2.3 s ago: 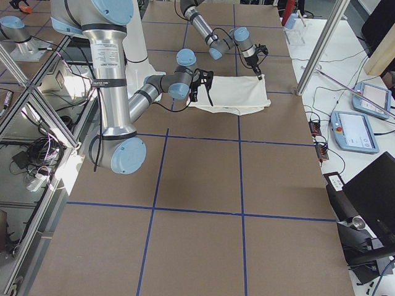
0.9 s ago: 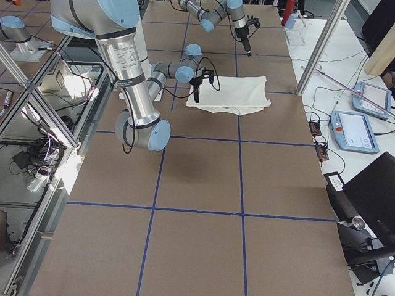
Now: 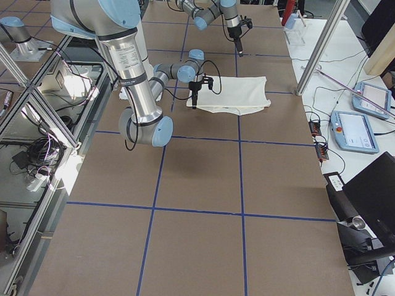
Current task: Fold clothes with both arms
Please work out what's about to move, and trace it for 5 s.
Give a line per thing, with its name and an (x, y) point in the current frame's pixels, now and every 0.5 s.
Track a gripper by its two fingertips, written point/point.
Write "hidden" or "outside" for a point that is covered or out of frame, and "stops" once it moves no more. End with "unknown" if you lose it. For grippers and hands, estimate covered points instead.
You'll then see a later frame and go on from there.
robot's left gripper: (239, 51)/(241, 57) (238, 52)/(240, 57) (237, 52)/(239, 58) (237, 53)/(238, 59) (235, 54)/(237, 59) (231, 57)/(233, 62) (205, 69)/(209, 73) (193, 73)/(198, 78) (191, 75)/(196, 80) (191, 77)/(193, 80) (192, 77)/(192, 78)
robot's right gripper: (194, 100)/(194, 108) (194, 102)/(194, 110) (195, 104)/(195, 112) (197, 107)/(197, 115) (200, 113)/(201, 121) (209, 99)/(210, 108) (208, 88)/(209, 98) stops

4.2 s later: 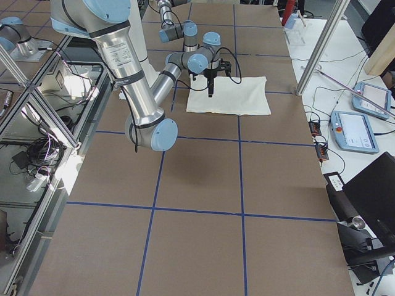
cream folded garment: (228, 95) (228, 95) (227, 95) (227, 94) (227, 94) (227, 94) (227, 94) (228, 94) (227, 93) (221, 92) (214, 90)
robot's left gripper: (190, 75)/(194, 80) (191, 77)/(193, 80) (191, 76)/(191, 76) (190, 74)/(190, 75) (190, 75)/(190, 75) (190, 75)/(190, 75) (190, 75)/(190, 75) (190, 75)/(190, 75) (189, 74)/(190, 74) (178, 71)/(178, 71) (175, 65)/(176, 65)
robot's right gripper: (209, 86)/(210, 97) (210, 86)/(210, 97) (207, 86)/(206, 97) (199, 90)/(192, 100) (193, 99)/(184, 108) (192, 102)/(184, 110) (192, 104)/(186, 110) (192, 104)/(191, 105) (192, 99)/(192, 100) (182, 92)/(182, 93) (184, 88)/(183, 89)

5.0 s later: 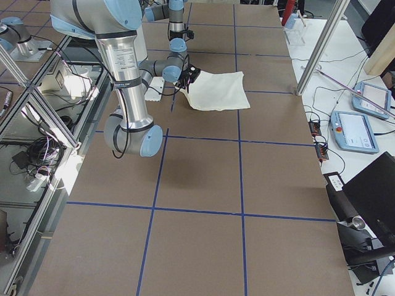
cream folded garment: (214, 90) (220, 91) (226, 91) (232, 92) (232, 92) (233, 92) (233, 92) (233, 92) (233, 92) (233, 92) (229, 90)
robot's left gripper: (176, 64)/(177, 64) (199, 57)/(199, 57) (222, 62)/(222, 63) (235, 64)/(235, 64) (238, 67)/(239, 67) (238, 63)/(244, 66) (231, 68)/(236, 69) (228, 72)/(231, 73) (223, 76)/(226, 77) (213, 75)/(215, 76) (203, 78)/(204, 79)
robot's right gripper: (185, 88)/(184, 89) (211, 88)/(210, 89) (233, 91)/(232, 92) (242, 93)/(241, 94) (245, 95)/(244, 96) (256, 89)/(249, 98) (260, 91)/(253, 102) stops

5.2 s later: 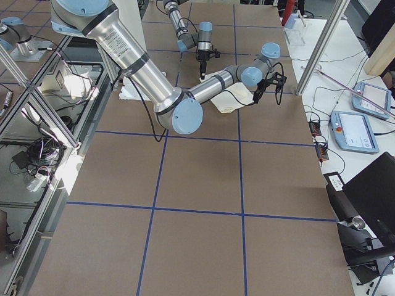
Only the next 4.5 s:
robot's left gripper: (201, 79)/(202, 80) (199, 73)/(200, 74) (213, 46)/(212, 49) (235, 6)/(231, 13) outside outside outside stops
robot's right gripper: (263, 91)/(256, 103) (265, 93)/(259, 105) (266, 113)/(263, 127) (251, 156)/(254, 174) (229, 186)/(232, 207) (220, 193)/(221, 215) (215, 196)/(213, 219) (214, 196)/(213, 219) (217, 182)/(215, 204) (215, 182)/(212, 203)

